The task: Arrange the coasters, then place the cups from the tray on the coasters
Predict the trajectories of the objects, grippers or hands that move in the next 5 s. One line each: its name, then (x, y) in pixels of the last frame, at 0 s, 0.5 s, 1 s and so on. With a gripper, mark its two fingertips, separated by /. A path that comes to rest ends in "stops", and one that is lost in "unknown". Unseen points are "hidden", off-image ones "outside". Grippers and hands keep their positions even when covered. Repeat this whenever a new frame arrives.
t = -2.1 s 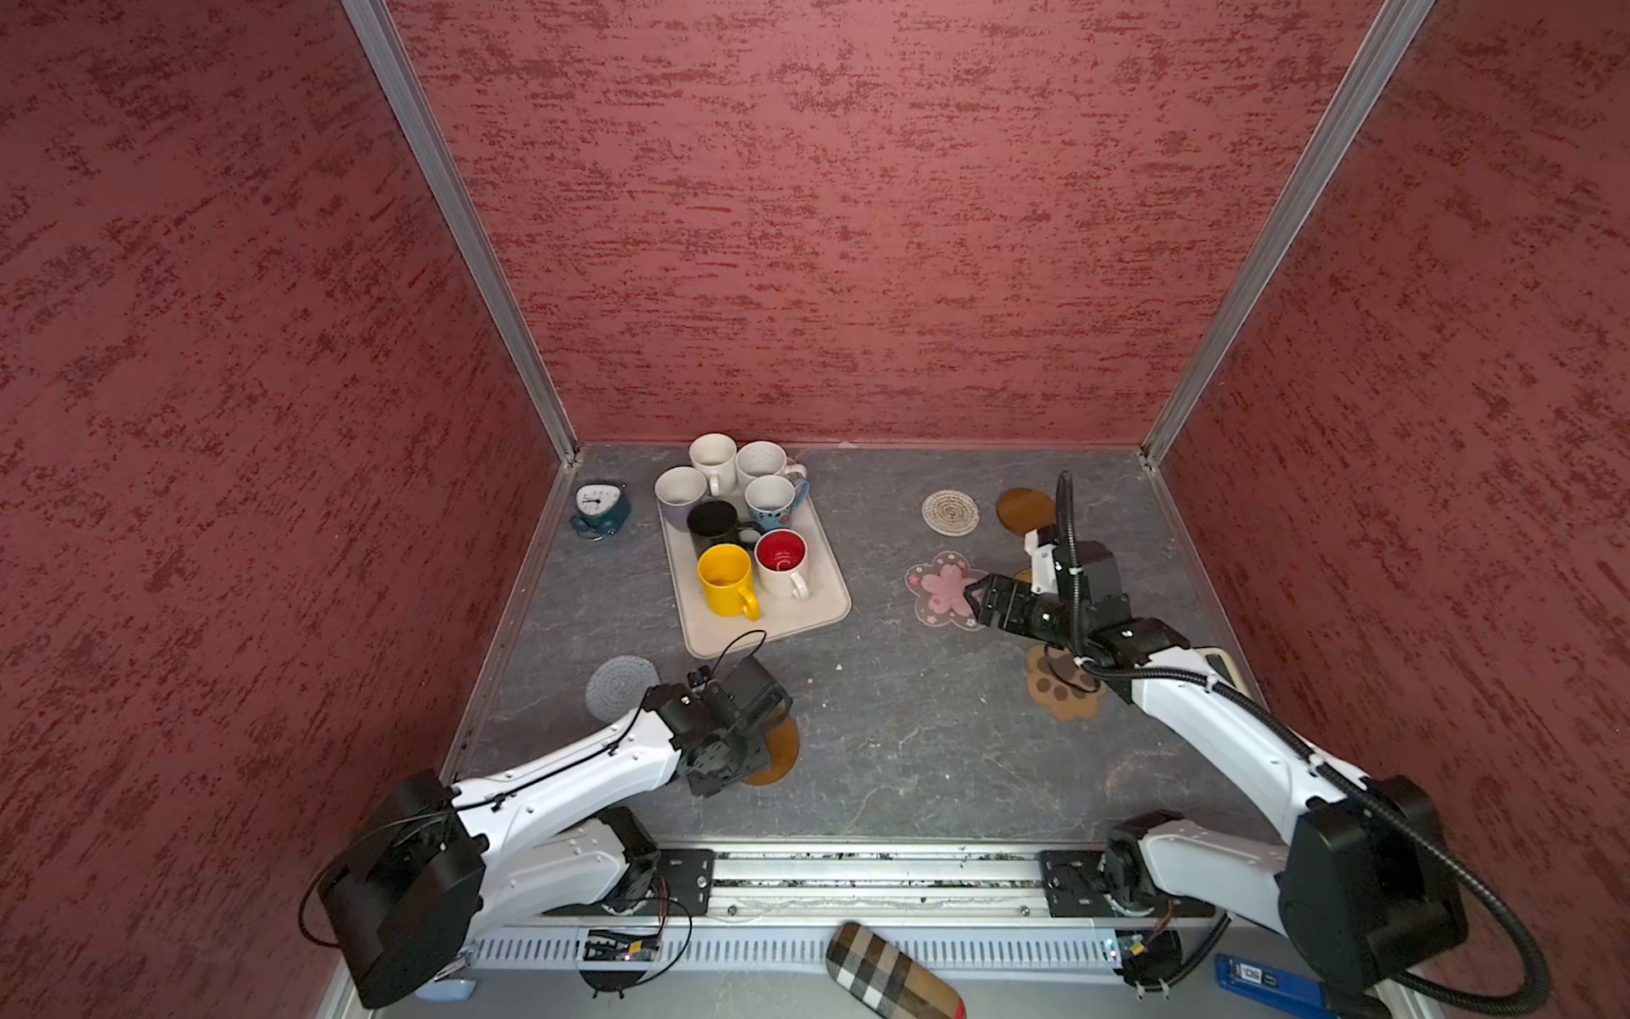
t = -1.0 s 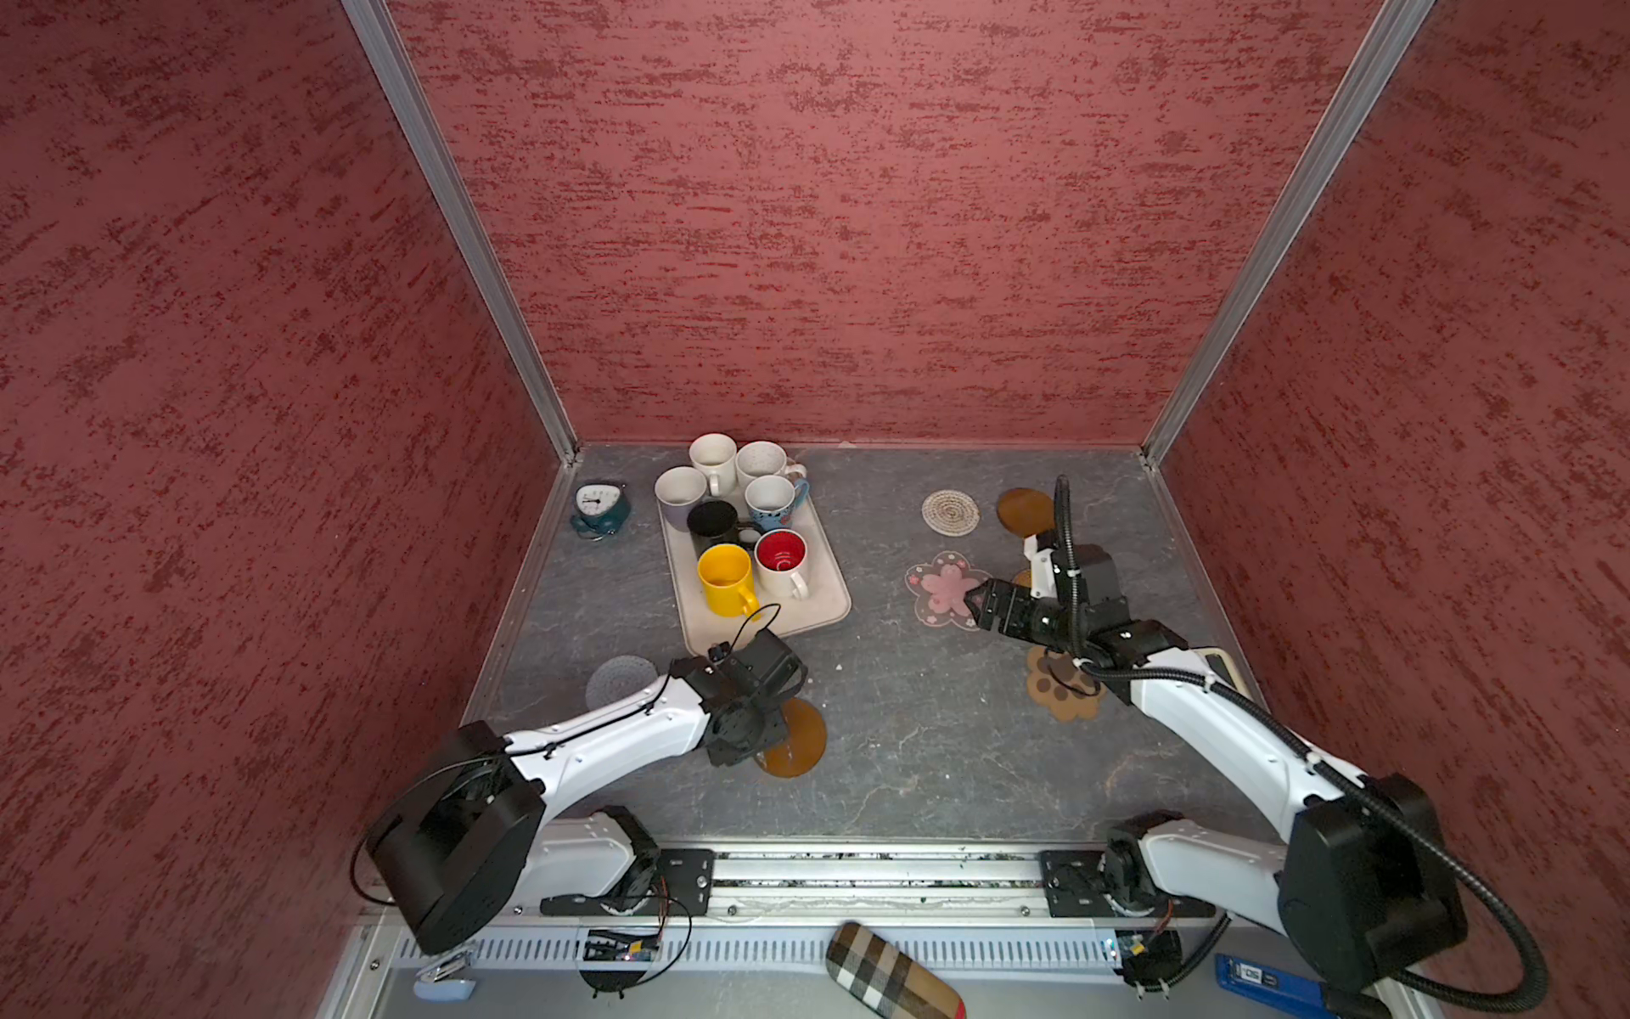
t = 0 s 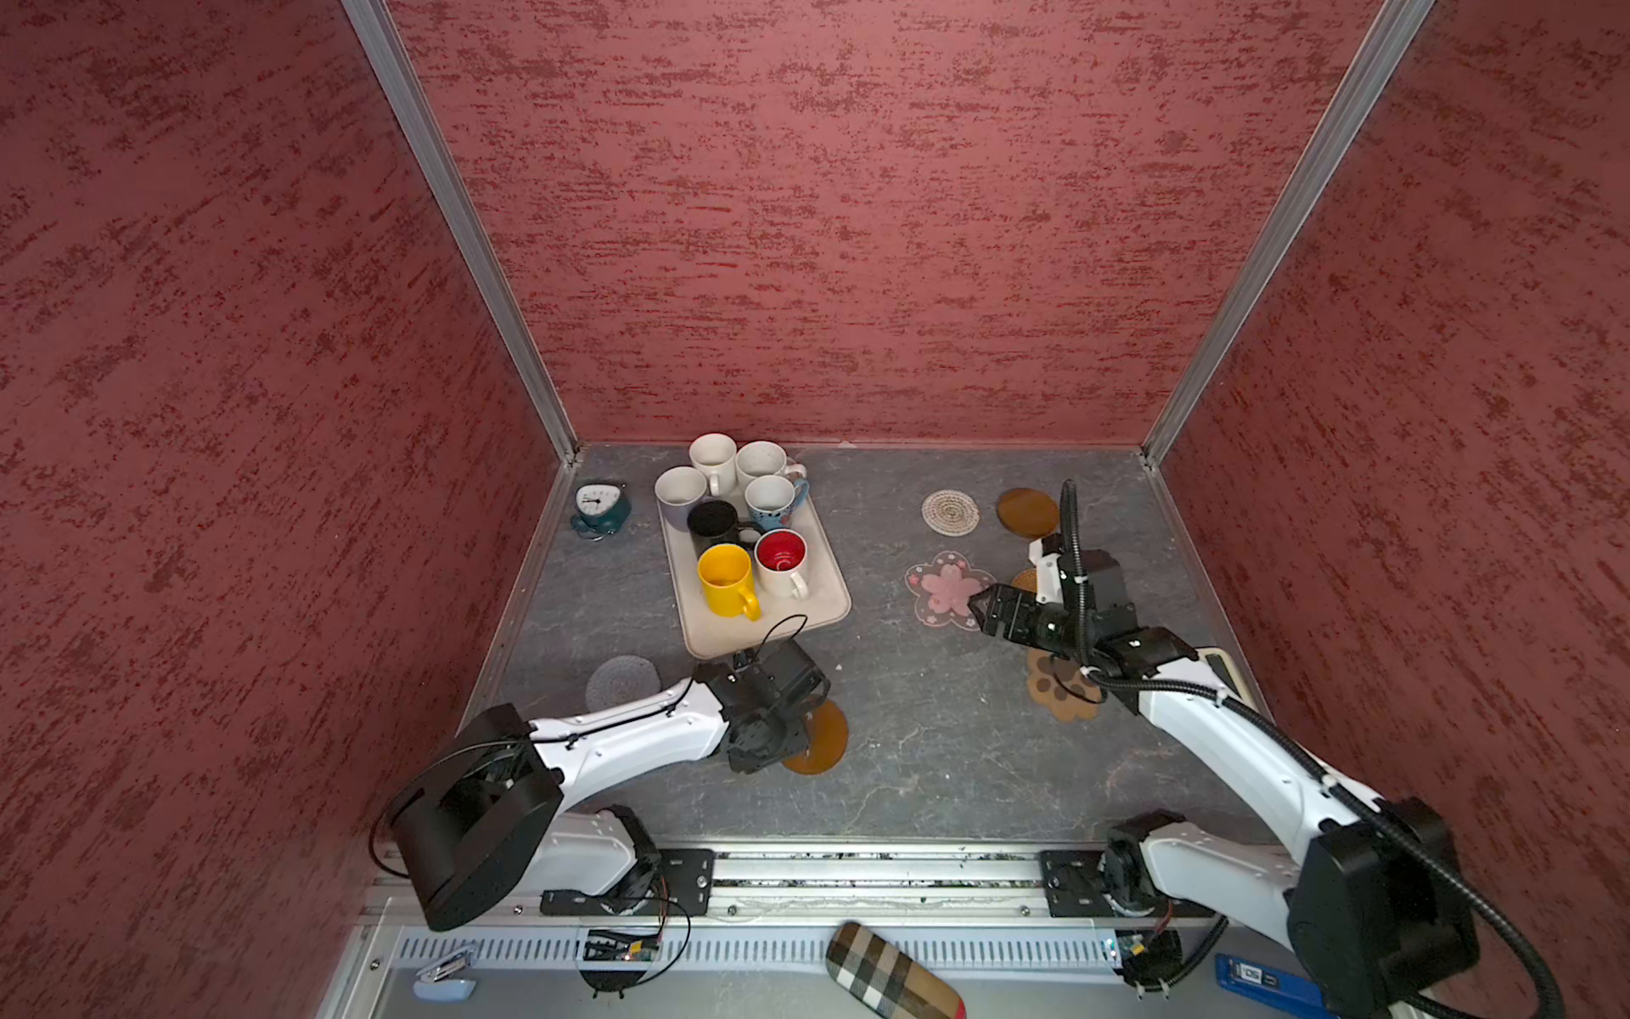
glossy amber round coaster: (812, 736) (866, 716) (950, 695) (950, 695) (950, 695) hidden hidden hidden hidden (965, 685) (965, 685)
robot's left gripper: (769, 752)/(796, 742) (821, 729)/(844, 719) (915, 671)/(935, 662) (873, 639)/(920, 620) (777, 655)/(834, 633) (747, 675)/(801, 650) (732, 676)/(782, 649) (729, 681)/(779, 653) (723, 681)/(772, 651) (716, 680)/(764, 649) (694, 683)/(743, 648)
robot's right gripper: (970, 602)/(1019, 615) (974, 611)/(1023, 623) (978, 628)/(1025, 640) (965, 661)/(1013, 671) (932, 713)/(993, 715) (917, 718)/(980, 728) (913, 717)/(976, 730) (918, 699)/(981, 713) (929, 688)/(992, 701) (931, 679)/(994, 689) (922, 658)/(985, 666)

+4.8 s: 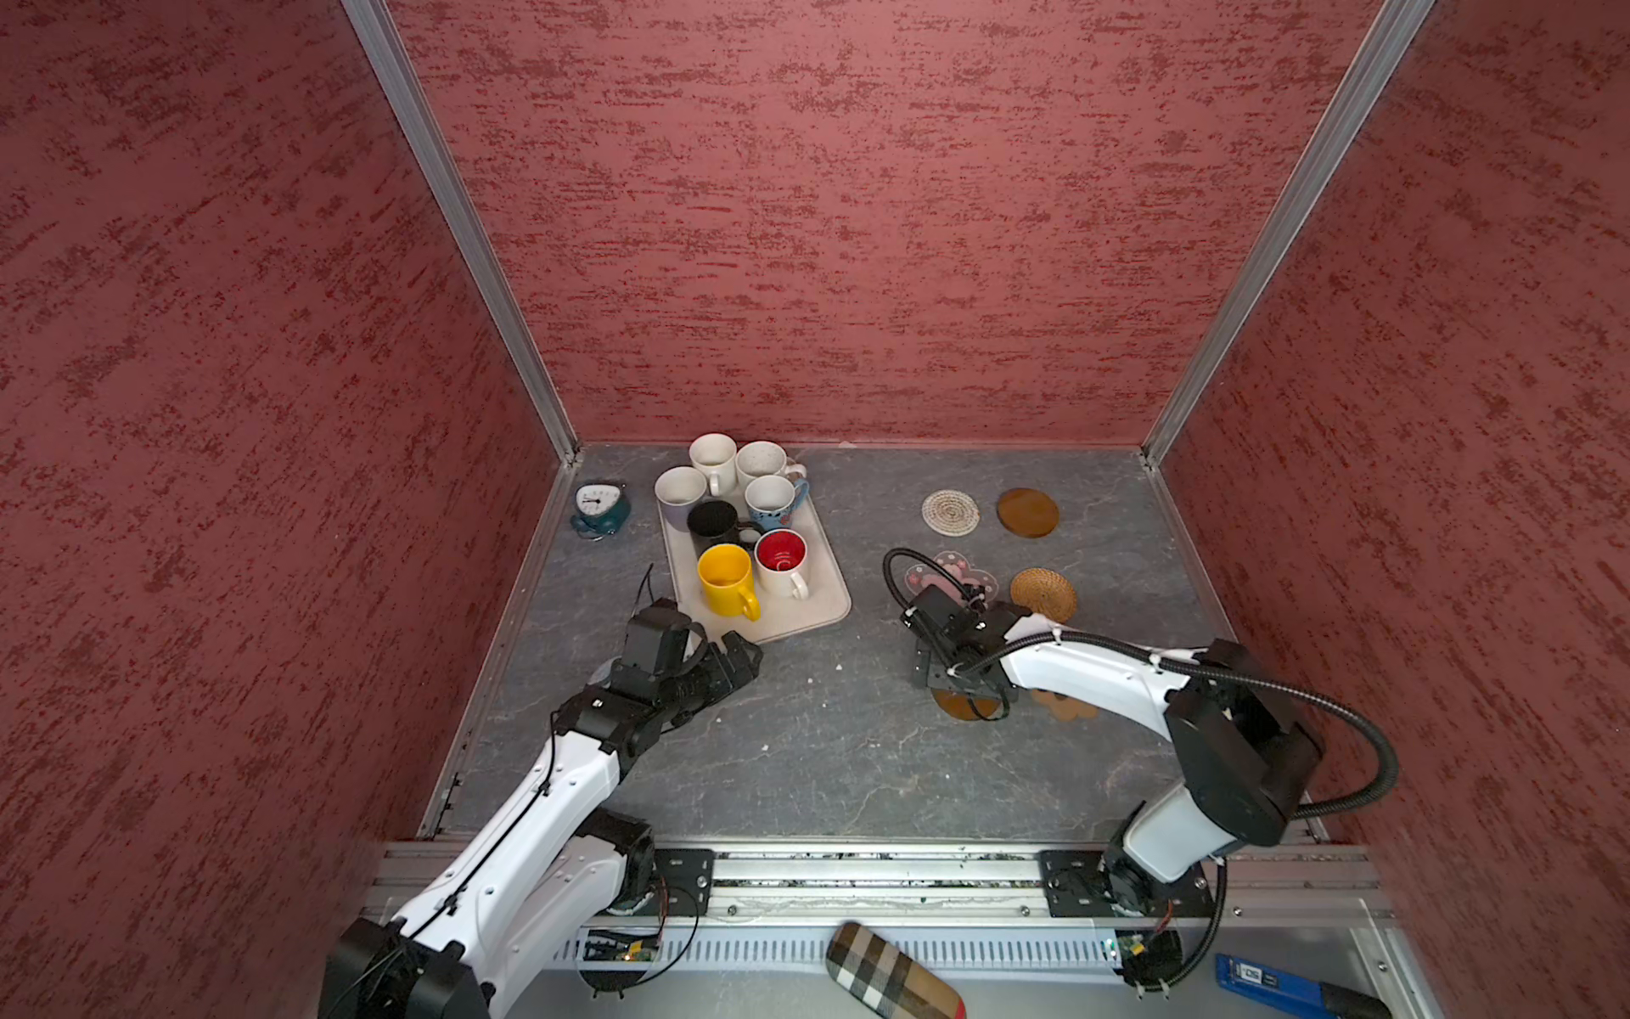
robot's left gripper: (711, 685)/(760, 653) (656, 686)/(695, 643) (619, 689)/(641, 659) (617, 702)/(639, 674) (637, 701)/(660, 676) (678, 732)/(705, 710) (637, 707)/(660, 680) (661, 696)/(685, 672) (728, 723)/(756, 706) (842, 711)/(872, 702) (914, 728)/(945, 723)
robot's right gripper: (930, 670)/(993, 680) (911, 638)/(974, 641) (901, 627)/(960, 618) (908, 630)/(962, 618) (912, 629)/(967, 618) (914, 626)/(969, 617) (914, 627)/(968, 618) (915, 629)/(969, 619) (915, 619)/(969, 610) (953, 605)/(1009, 612) (990, 618)/(1044, 637)

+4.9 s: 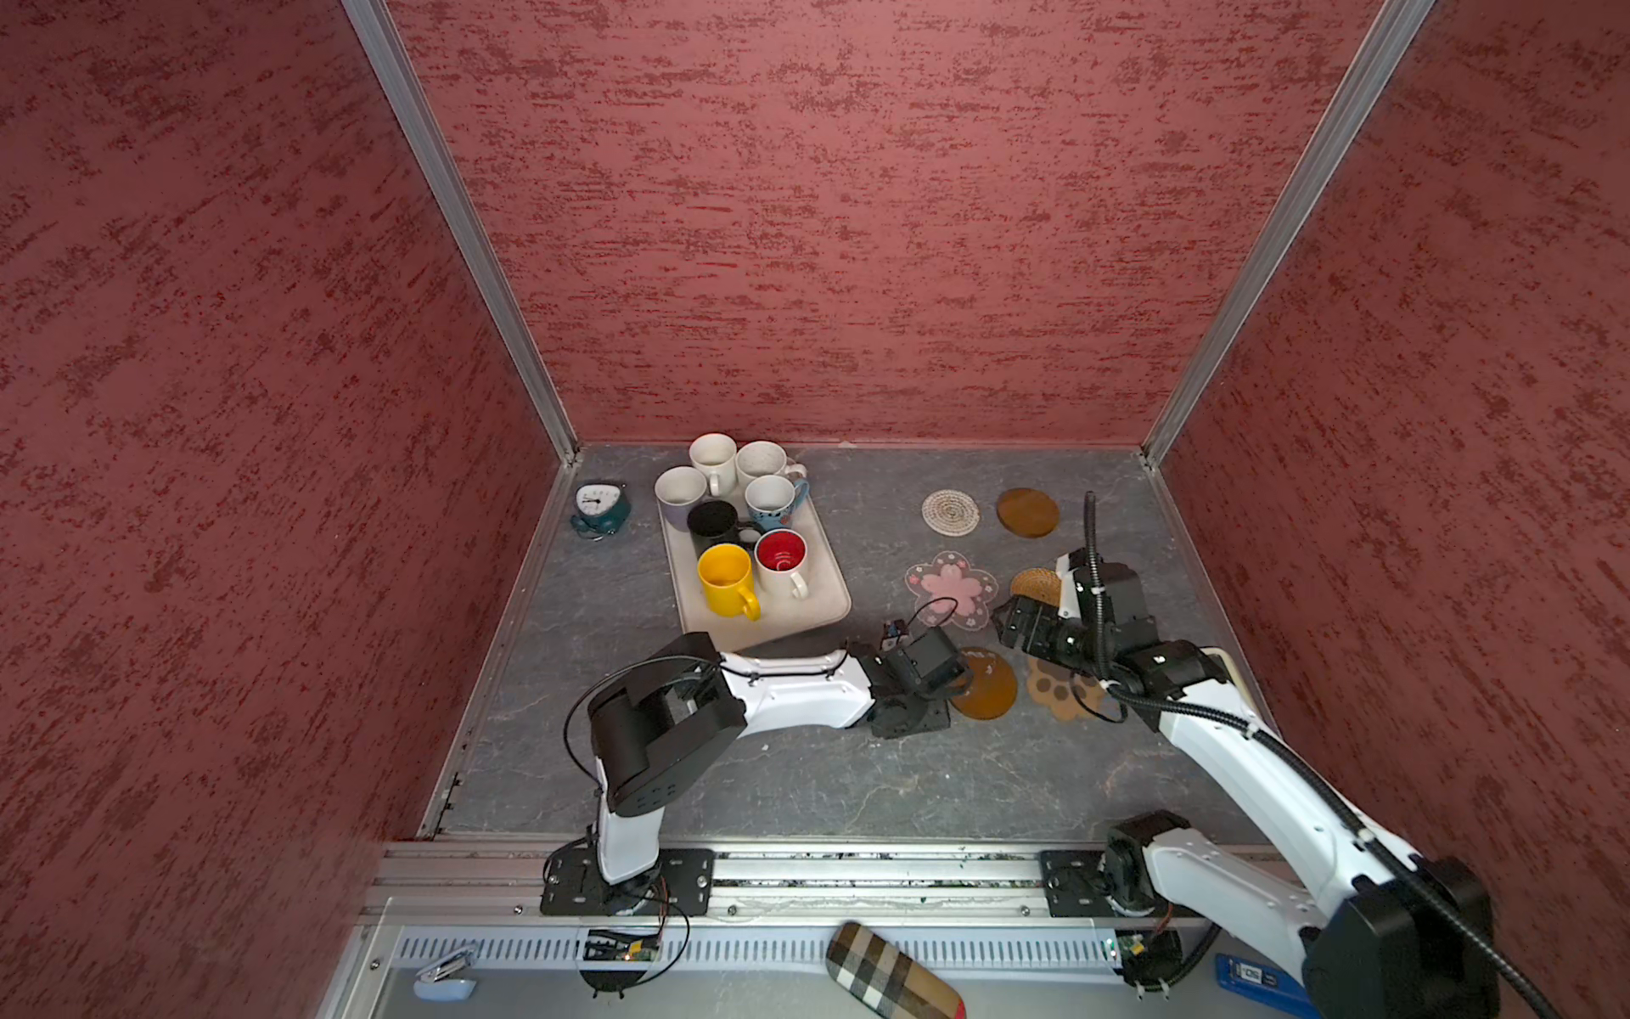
robot's left gripper: (910, 720)/(941, 715) (923, 754)/(955, 752) (930, 766)/(963, 766) (930, 766)/(963, 766) (931, 767)/(963, 767) (930, 767)/(963, 767) (948, 767)/(980, 768) (965, 763)/(999, 765) (955, 747)/(1018, 752) (872, 656)/(939, 653) (757, 679)/(818, 661)
robot's right gripper: (991, 616)/(1046, 635) (985, 643)/(1039, 662) (971, 668)/(1022, 691) (956, 655)/(1001, 677) (974, 662)/(1026, 683) (959, 665)/(1007, 687) (965, 647)/(1011, 672) (1003, 624)/(1047, 656) (1009, 624)/(1056, 655) (999, 633)/(1050, 656) (956, 703)/(1002, 711)

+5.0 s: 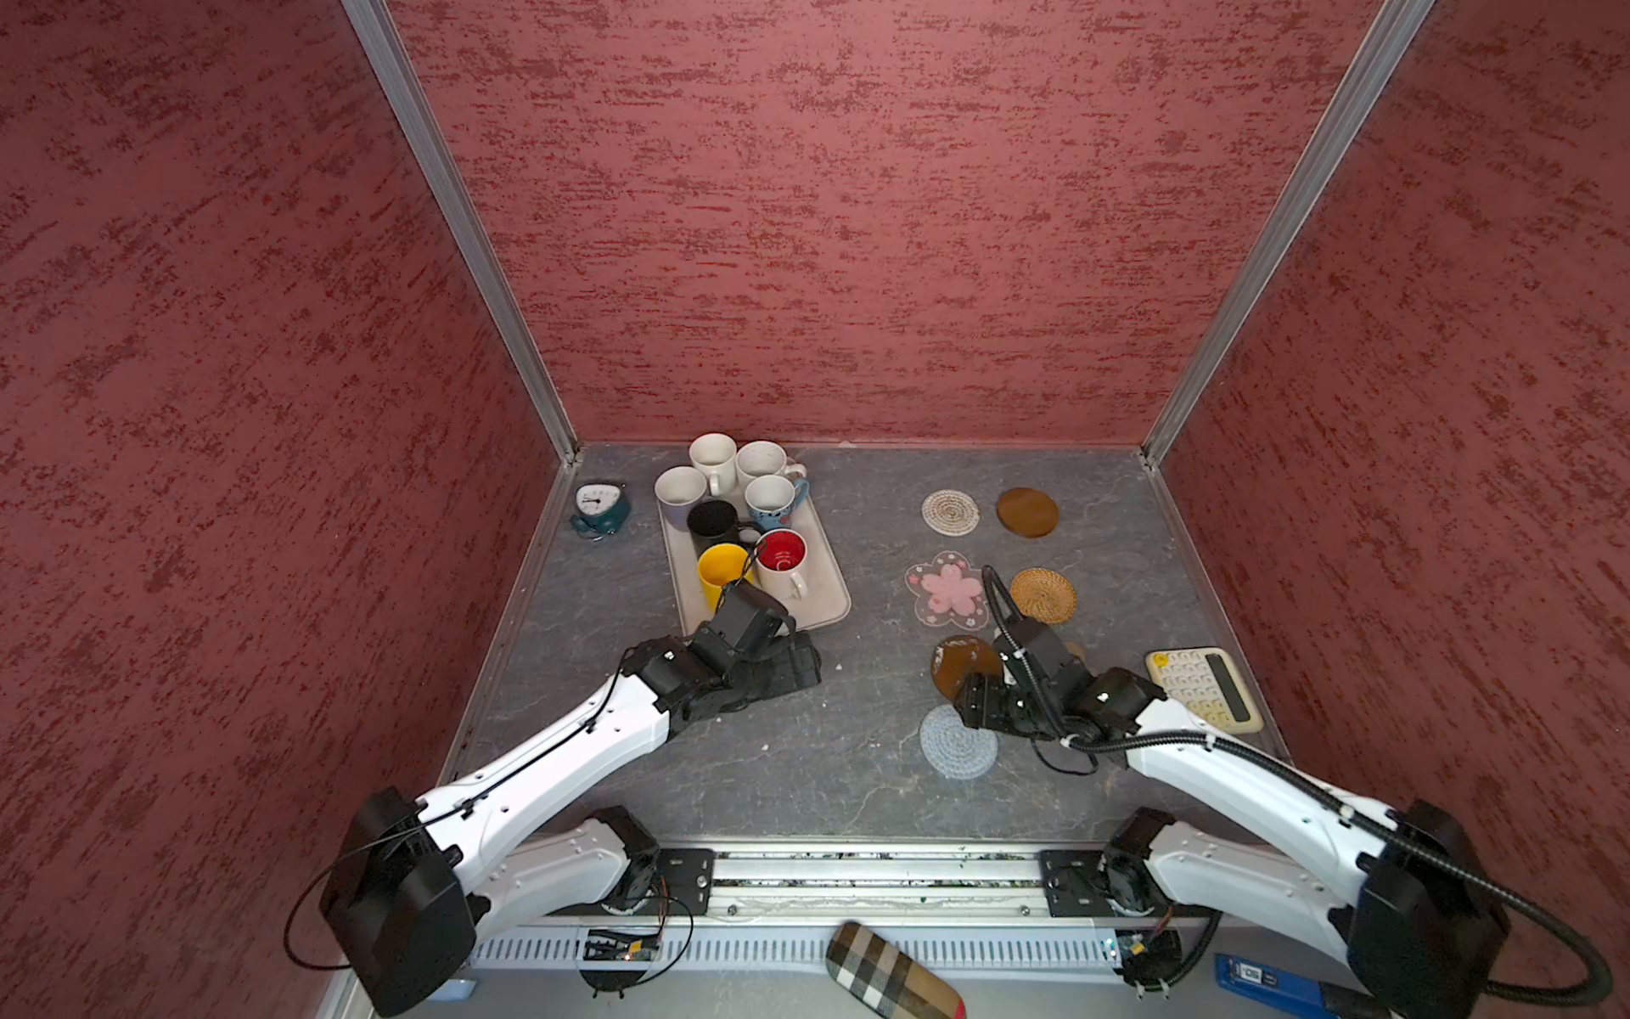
robot's left gripper: (757, 679)/(818, 661) (743, 691)/(801, 670) (746, 691)/(803, 669) (743, 686)/(800, 664) (730, 653)/(788, 629) (684, 618)/(741, 587) (666, 624)/(725, 594) stops
robot's right gripper: (956, 703)/(1002, 711) (941, 736)/(972, 740) (937, 732)/(964, 738) (948, 739)/(976, 745) (927, 702)/(972, 706) (879, 617)/(914, 604) (829, 588)/(862, 567) (799, 582)/(824, 563) (793, 580)/(812, 568) (795, 582)/(806, 575) (794, 581)/(800, 578)

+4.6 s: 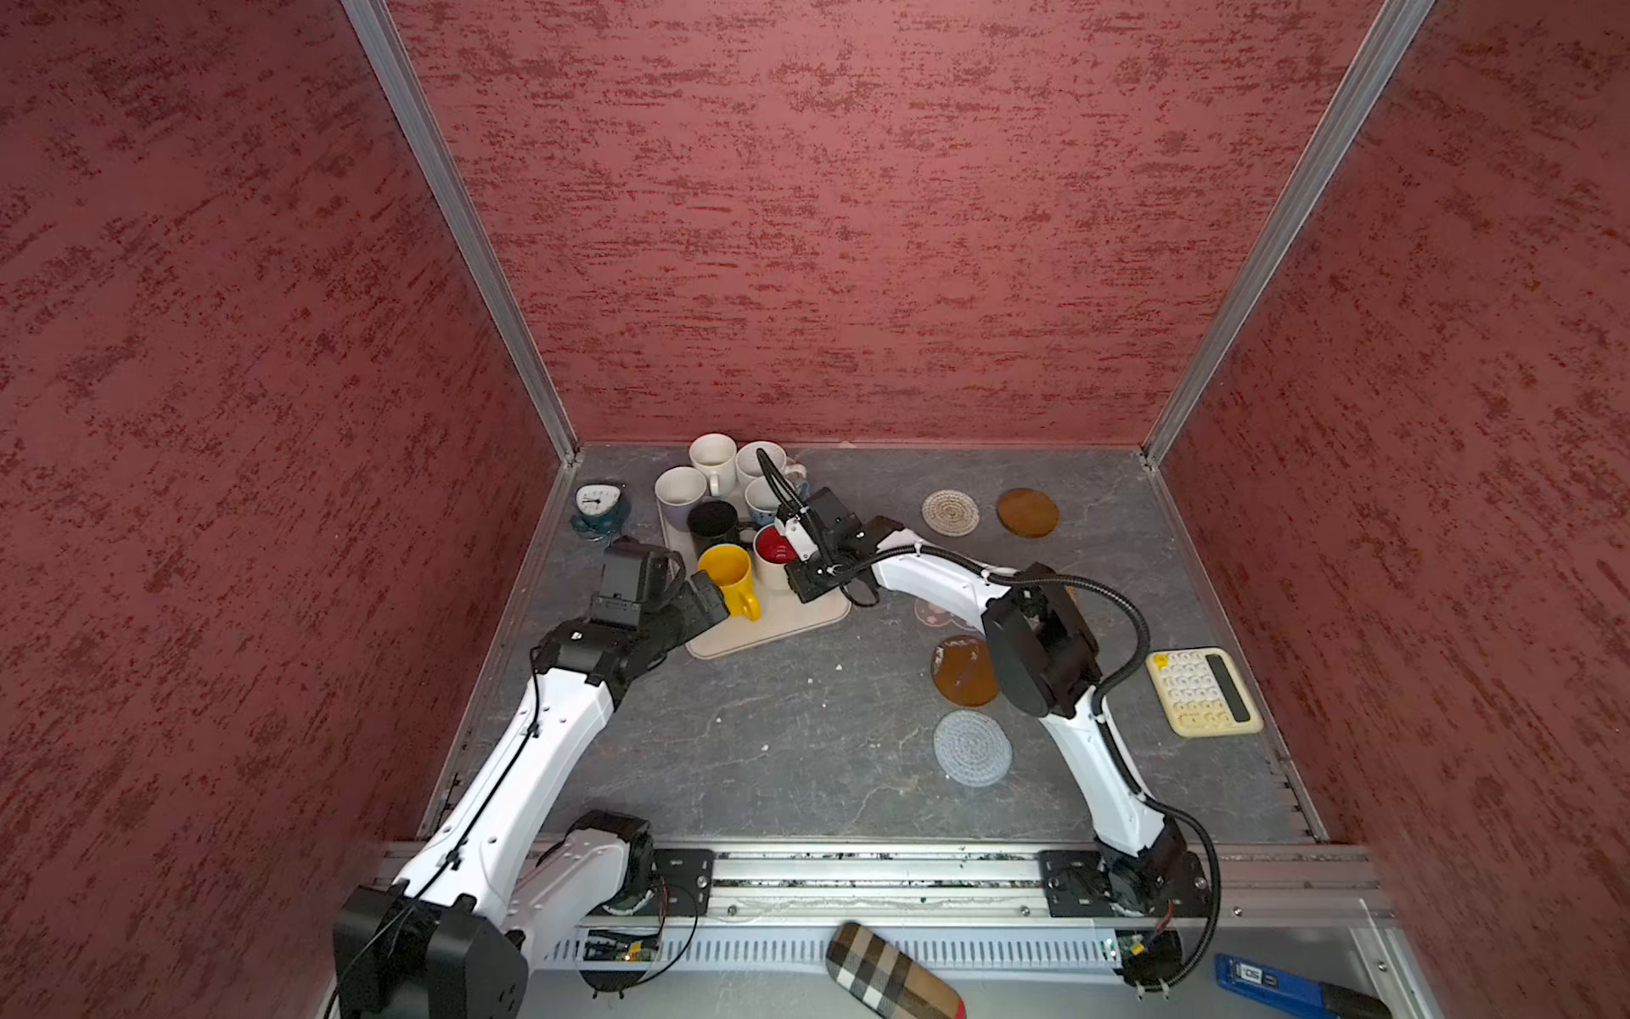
white mug with red interior: (779, 558) (792, 546) (805, 535) (878, 520) (991, 503) (1023, 492) stops
robot's left gripper: (662, 627)/(719, 594) (657, 627)/(715, 595) (658, 639)/(725, 615) (708, 618)/(779, 606) (742, 602)/(811, 595) (759, 595)/(825, 590) (755, 597)/(818, 590) (753, 598)/(815, 589) (749, 601)/(812, 592) (744, 606)/(808, 598) (717, 612)/(780, 595)
robot's right gripper: (795, 581)/(805, 576) (793, 582)/(800, 578) (808, 581)/(815, 577) (895, 562)/(903, 559) (1004, 535)/(1013, 536) (1029, 511)/(1037, 513) (1031, 510)/(1039, 511) (1032, 512)/(1040, 514) (1032, 514)/(1040, 515) (1021, 507)/(1052, 513) (1018, 513)/(1064, 523)

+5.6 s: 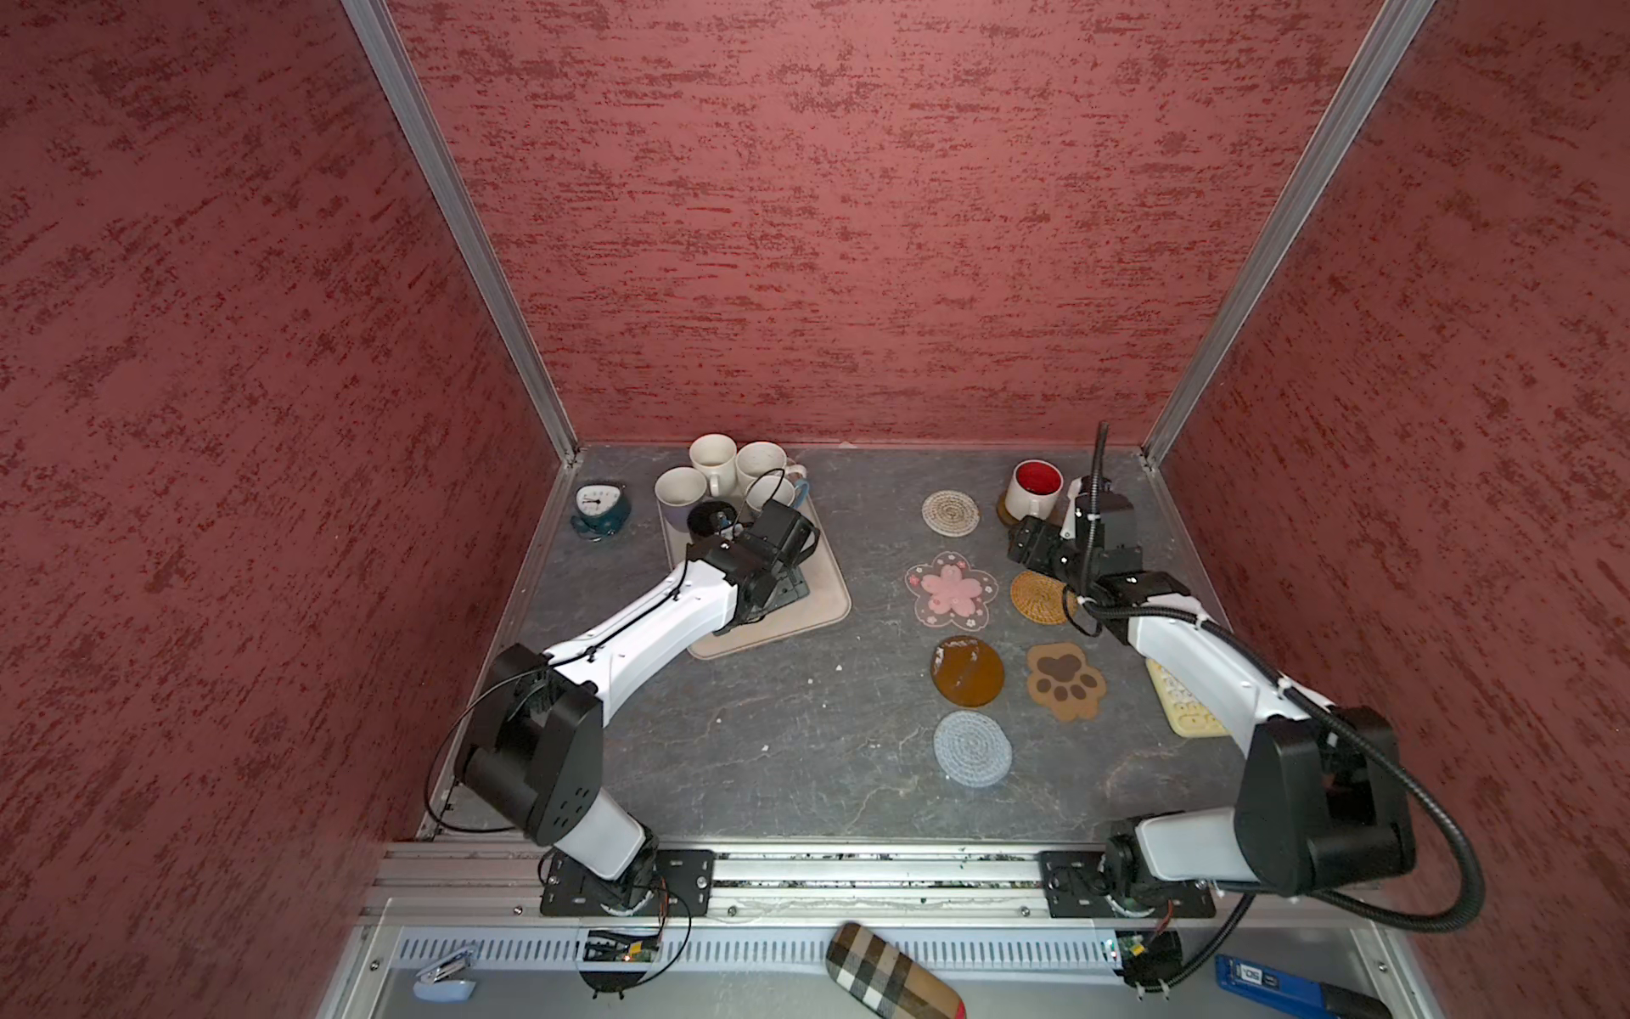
robot's left gripper: (726, 608)/(784, 583) (728, 612)/(777, 590) (718, 627)/(757, 609) (718, 622)/(748, 608) (724, 615)/(743, 608) (729, 612)/(738, 609) (734, 614)/(743, 611) (750, 610)/(760, 609) (810, 565)/(819, 566) (864, 543)/(873, 545) (907, 532)/(915, 535)
robot's right gripper: (1014, 528)/(1061, 546) (1000, 519)/(1044, 536) (990, 522)/(1032, 538) (986, 524)/(1028, 540) (983, 525)/(1025, 540) (980, 525)/(1022, 540) (978, 526)/(1020, 540) (973, 527)/(1019, 541) (983, 526)/(1033, 539) (998, 535)/(1049, 549) (999, 544)/(1051, 559)

